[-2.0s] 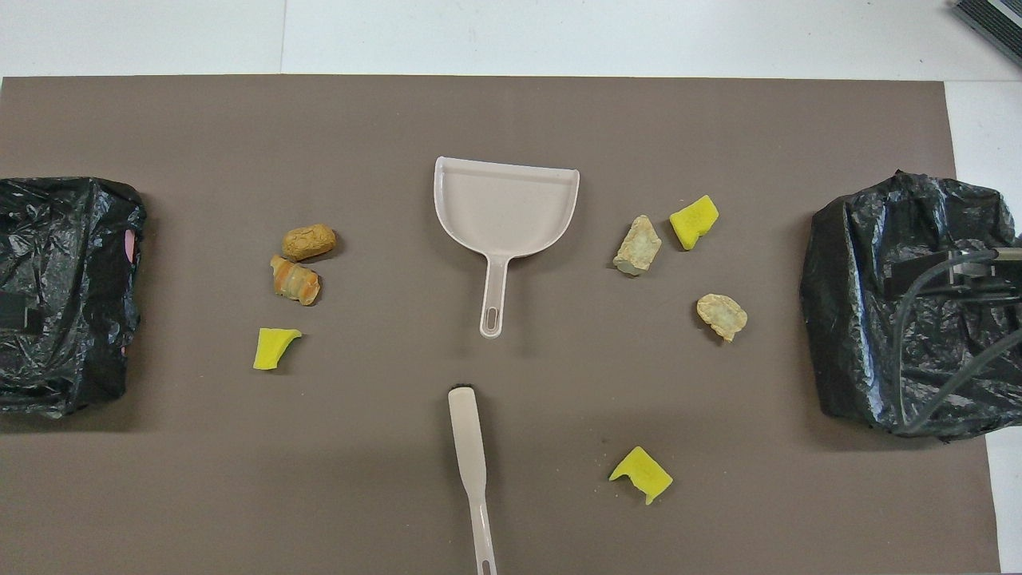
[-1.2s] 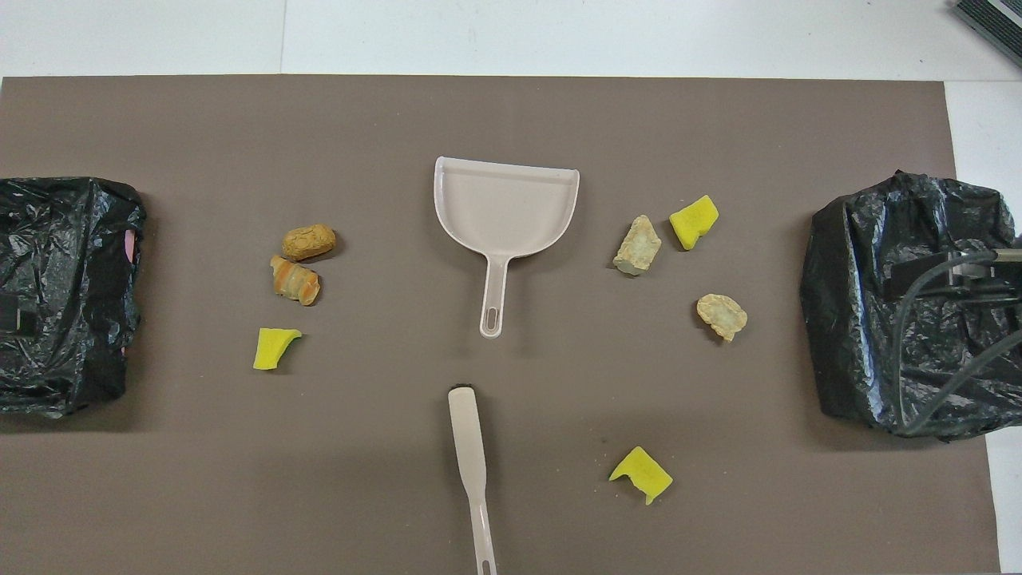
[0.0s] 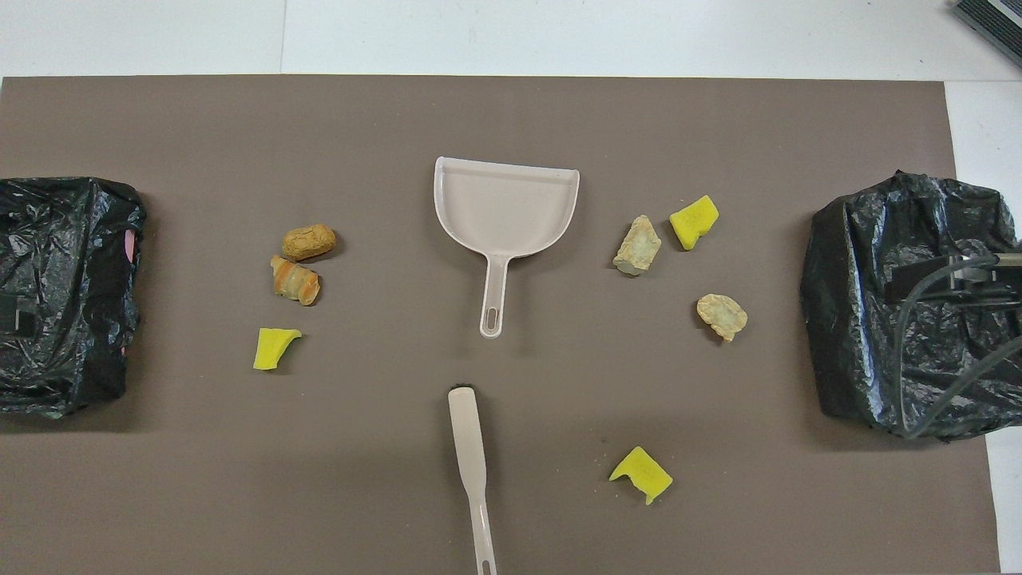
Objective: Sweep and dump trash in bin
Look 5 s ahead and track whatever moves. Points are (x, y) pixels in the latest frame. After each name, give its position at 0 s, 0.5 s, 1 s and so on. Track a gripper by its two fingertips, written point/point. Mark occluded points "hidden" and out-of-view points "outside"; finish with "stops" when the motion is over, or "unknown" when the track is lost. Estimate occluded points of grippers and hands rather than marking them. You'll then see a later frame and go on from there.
robot's left gripper: (17, 323)/outside (17, 323)/outside (17, 323)/outside (17, 323)/outside (17, 324)/outside (17, 324)/outside (17, 324)/outside (17, 324)/outside (17, 324)/outside (75, 352)/outside (278, 466)/(188, 456)
robot's right gripper: (986, 300)/(892, 294) (985, 300)/(892, 295) (984, 301)/(891, 295) (983, 302)/(890, 297) (983, 303)/(890, 297) (983, 303)/(890, 298) (983, 304)/(890, 298) (966, 312)/(875, 308) (874, 308)/(789, 309) (737, 280)/(661, 272) (638, 262)/(570, 252)

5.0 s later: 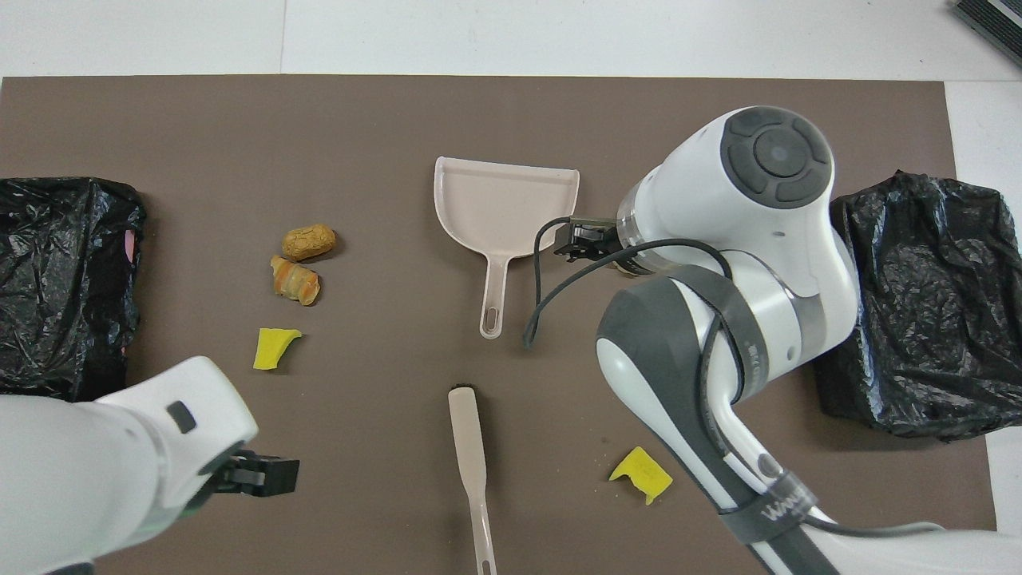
beige dustpan: (505, 217) (505, 217) (505, 217) (505, 217) (505, 217) (498, 212) (509, 198) (519, 204) (521, 258) (525, 313) (527, 328)
beige hand brush: (473, 478) (473, 478) (473, 478) (473, 478) (473, 478) (471, 478) (447, 473) (319, 443) (207, 413) (252, 387) (327, 384)
striped croissant piece: (294, 281) (294, 281) (294, 281) (294, 281) (294, 281) (294, 281) (294, 281) (294, 281) (294, 281) (294, 281) (316, 272)
yellow sponge piece: (275, 347) (275, 347) (275, 347) (275, 347) (275, 347) (275, 347) (275, 347) (275, 347) (275, 347) (299, 334) (354, 333)
robot's left gripper: (278, 466)/(188, 456) (402, 490)/(327, 479) (484, 522)/(420, 515) (505, 530)/(443, 525) (500, 530)/(452, 527) (476, 527)/(459, 526) (416, 511)/(398, 510) (298, 481)/(277, 484) (191, 438)/(172, 448) (266, 424)/(248, 429) (359, 428)/(342, 430)
robot's right gripper: (638, 262)/(570, 252) (583, 252)/(521, 241) (534, 265)/(473, 253) (527, 277)/(469, 267) (511, 289)/(469, 284) (505, 289)/(486, 288) (535, 267)/(514, 268) (577, 283)/(558, 293) (611, 306)/(603, 325) (619, 320)/(617, 340) (620, 321)/(619, 341)

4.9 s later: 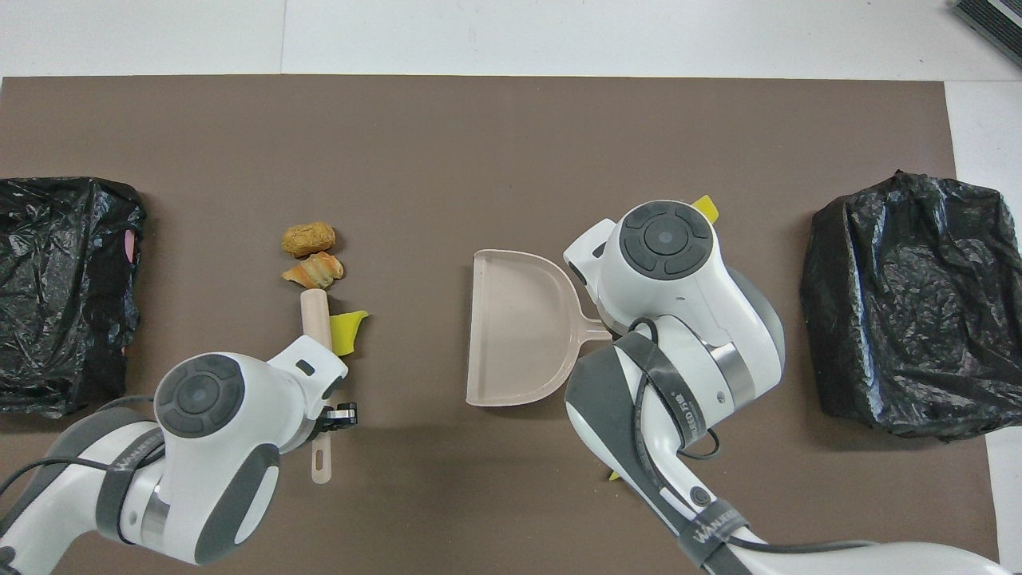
beige hand brush: (318, 382) (381, 400) (366, 365) (251, 291) (269, 296) (386, 359) (427, 408) (362, 444) (357, 471) (407, 473) (422, 449)
brown oval nugget: (308, 240) (308, 240) (308, 240) (308, 240) (336, 244) (408, 255) (417, 257) stops
striped croissant piece: (315, 272) (323, 273) (324, 273) (324, 273) (347, 281) (433, 318) (505, 358) stops
yellow sponge piece: (345, 331) (412, 349) (406, 355) (379, 368) (377, 371) (380, 374) hidden hidden (414, 409) (421, 405) (443, 388)
robot's left gripper: (343, 423)/(325, 424) (426, 439)/(409, 439) (303, 367)/(284, 371) (239, 317)/(221, 319) (295, 342)/(277, 341) (394, 403)/(377, 400) (431, 446)/(412, 443) (357, 487)/(338, 498) (432, 511)/(416, 522) (461, 483)/(444, 490) (412, 462)/(393, 469)

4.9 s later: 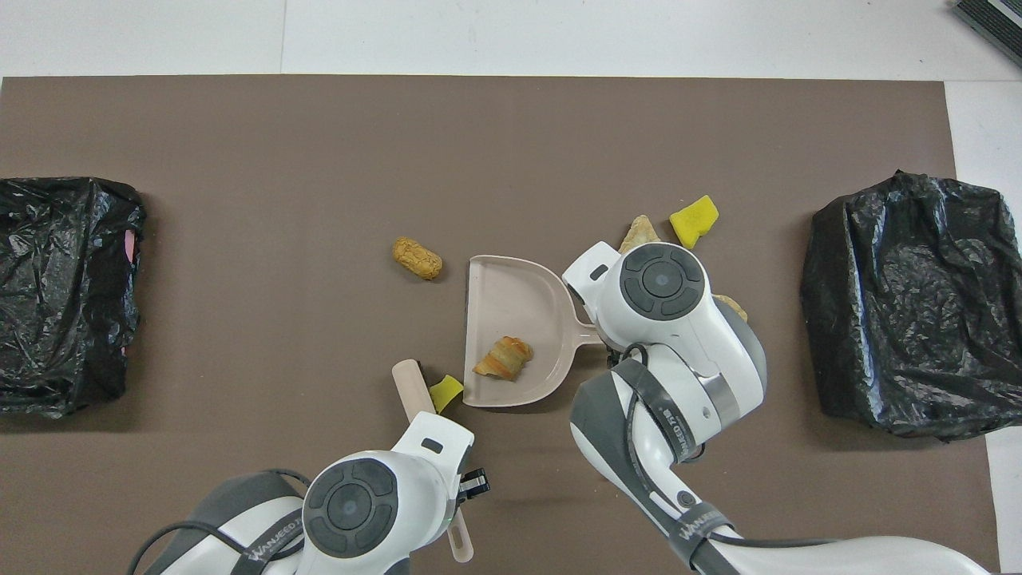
beige dustpan: (524, 331) (524, 331) (524, 331) (524, 331) (522, 332) (522, 332) (522, 332) (522, 332) (522, 332) (524, 331) (548, 324)
beige hand brush: (431, 455) (369, 412) (390, 410) (455, 426) (329, 310) (246, 263) (241, 254) (333, 264) (384, 312) (424, 366) (440, 383)
brown oval nugget: (417, 257) (417, 257) (417, 257) (417, 257) (417, 257) (417, 257) (417, 257) (417, 257) (437, 284) (476, 314) (542, 319)
striped croissant piece: (505, 358) (505, 358) (505, 358) (510, 365) (511, 366) (511, 366) (511, 366) (511, 366) (511, 366) (515, 366) (543, 363)
yellow sponge piece: (442, 393) (449, 358) (449, 358) (484, 375) (485, 375) (485, 375) (485, 375) (485, 375) (485, 375) (489, 375) (513, 371)
robot's left gripper: (418, 455)/(399, 462) (378, 453)/(360, 456) (440, 474)/(422, 473) (463, 461)/(444, 460) (313, 350)/(294, 349) (216, 301)/(198, 297) (284, 282)/(268, 276) (350, 321)/(336, 313) (406, 404)/(391, 398) (460, 438)/(443, 433) (427, 409)/(409, 407)
robot's right gripper: (613, 324)/(613, 344) (613, 324)/(613, 344) (613, 325)/(613, 344) (613, 325)/(612, 344) (612, 325)/(612, 344) (612, 325)/(612, 344) (613, 325)/(612, 345) (613, 325)/(612, 345) (613, 326)/(613, 345) (616, 325)/(616, 345) (653, 306)/(654, 326)

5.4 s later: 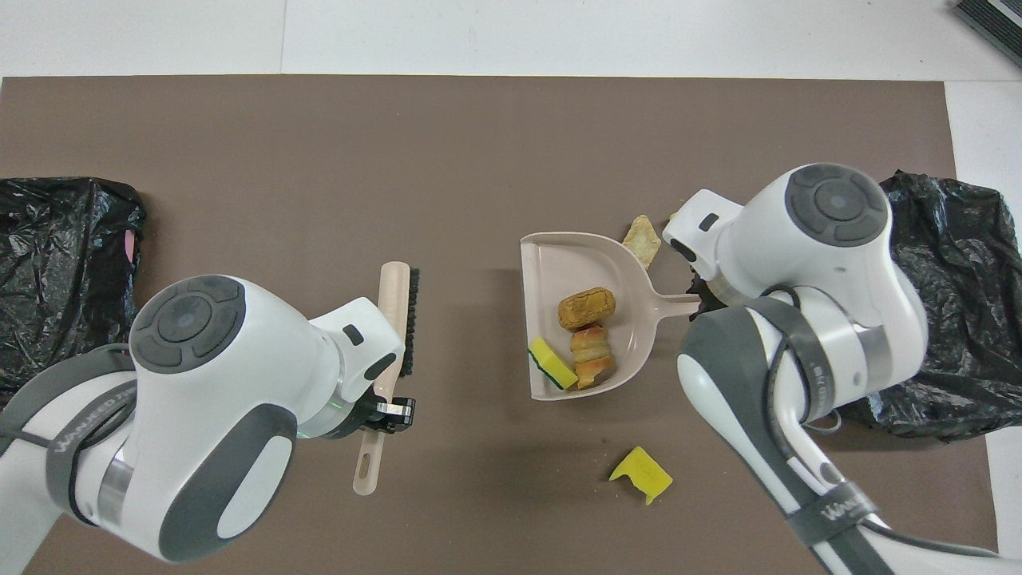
beige dustpan: (596, 313) (698, 300) (828, 296) (912, 302) (982, 301) (1020, 307) (1020, 307) (1020, 304) (1008, 306) (938, 289) (838, 273)
beige hand brush: (386, 371) (403, 414) (427, 457) (446, 468) (462, 472) (471, 474) stops
brown oval nugget: (586, 307) (686, 293) (813, 289) (892, 298) (956, 302) (966, 313) (903, 310) (885, 308) (885, 308) hidden hidden
striped croissant piece: (591, 355) (693, 345) (819, 343) (897, 349) (964, 350) (993, 357) (923, 358) (902, 359) stops
yellow sponge piece: (552, 364) (654, 354) (780, 351) (859, 355) (927, 353) (948, 360) (939, 365) stops
robot's left gripper: (388, 422)/(368, 421) (395, 481)/(375, 481) (446, 509)/(427, 510) (471, 517)/(454, 517) (475, 516)/(447, 517) (481, 497)/(419, 504) (406, 399)/(341, 419) (305, 382)/(236, 401) (224, 359)/(153, 379) (164, 338)/(84, 352) (112, 307)/(20, 321)
robot's right gripper: (698, 292)/(701, 314) (821, 261)/(828, 284) (970, 266)/(978, 290) outside outside outside outside outside outside outside (873, 357)/(849, 366)

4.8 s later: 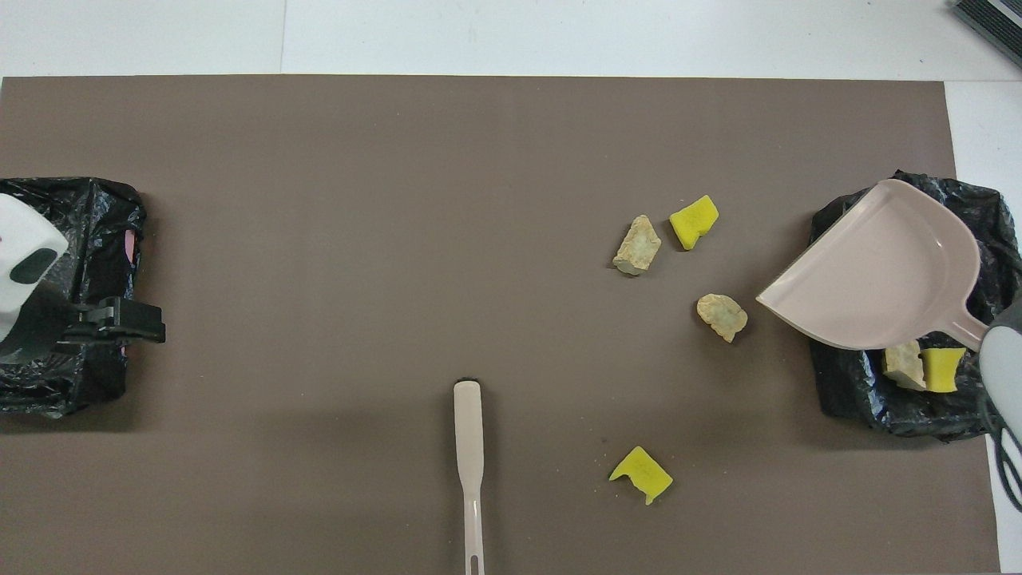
beige dustpan: (886, 275) (773, 270) (659, 264) (549, 230) (487, 214) stops
robot's left gripper: (134, 319)/(46, 332) (107, 290)/(14, 302) (90, 275)/outside (98, 259)/(0, 270) (100, 260)/(3, 272) (106, 265)/(9, 275) (203, 232)/(114, 233) (313, 196)/(235, 205) (457, 231)/(391, 240) (509, 276)/(447, 280) (522, 296)/(462, 298)
robot's right gripper: (946, 351)/(924, 364) (759, 355)/(735, 359) (598, 333)/(576, 332) (532, 294)/(511, 293) (495, 284)/(471, 282) (518, 288)/(454, 287) (561, 305)/(490, 304) (569, 395)/(495, 400) (568, 490)/(495, 499) (541, 521)/(471, 528) (493, 533)/(429, 538)

